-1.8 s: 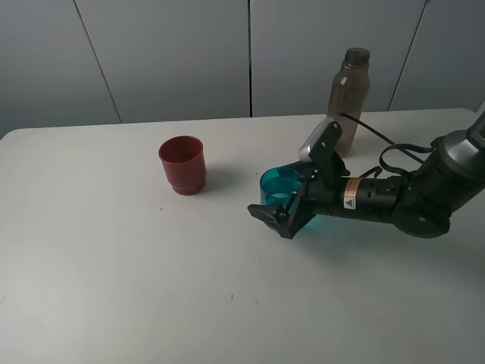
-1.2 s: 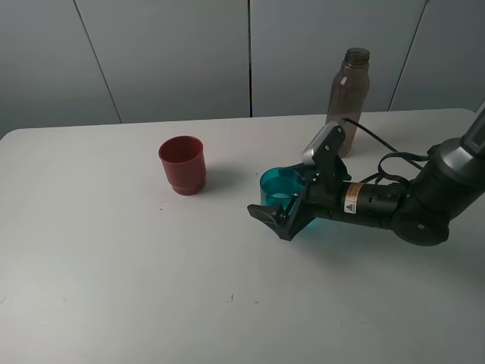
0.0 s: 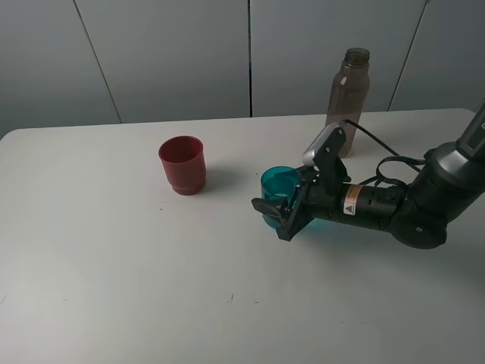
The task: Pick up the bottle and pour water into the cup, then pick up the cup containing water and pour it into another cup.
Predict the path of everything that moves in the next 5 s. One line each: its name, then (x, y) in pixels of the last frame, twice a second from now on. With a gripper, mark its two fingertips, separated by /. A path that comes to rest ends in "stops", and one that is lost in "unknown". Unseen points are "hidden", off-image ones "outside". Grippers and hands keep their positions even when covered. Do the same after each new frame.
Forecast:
teal translucent cup: (281, 197) (282, 189) (269, 166) (247, 137) (233, 112) (217, 100) (202, 91) (204, 94) (205, 95) (209, 93) (205, 91)
black robot gripper: (252, 201)/(270, 179) (253, 192)/(270, 173) (239, 169)/(257, 151) (219, 138)/(236, 123) (204, 112)/(222, 99) (188, 100)/(206, 88) (174, 93)/(192, 79) (179, 100)/(193, 79) (182, 106)/(193, 78) (190, 108)/(196, 75) (188, 108)/(192, 73)

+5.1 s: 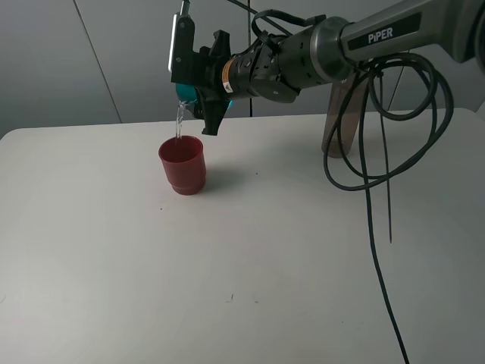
teal translucent cup: (204, 91) (203, 90) (200, 88) (199, 87) (196, 86) (193, 86) (189, 85) (185, 84) (181, 82) (183, 82) (204, 81)
black robot gripper: (187, 108)/(191, 73) (188, 109)/(189, 72) (190, 110)/(186, 73) (194, 110)/(183, 73) (197, 109)/(178, 73) (199, 106)/(173, 73) (198, 103)/(168, 72) (196, 98)/(160, 70) (193, 93)/(154, 67) (189, 94)/(158, 66) (183, 94)/(192, 65)

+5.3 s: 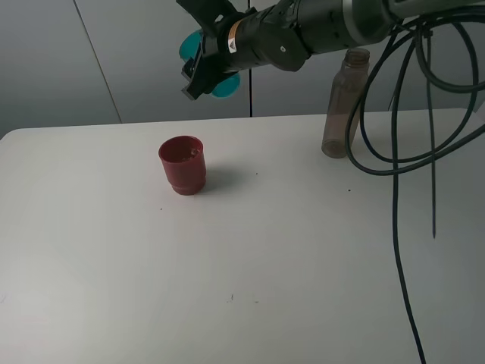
teal translucent cup: (210, 64) (261, 113) (321, 155) (338, 157) (338, 165) (335, 170) (332, 173) stops
black robot gripper: (183, 71)/(199, 48) (230, 118)/(250, 99) (289, 152)/(311, 136) (307, 148)/(339, 137) (307, 156)/(340, 145) (304, 161)/(338, 149) (298, 165)/(341, 151) (295, 171)/(345, 154) (328, 194)/(372, 171) (406, 124)/(440, 109) outside

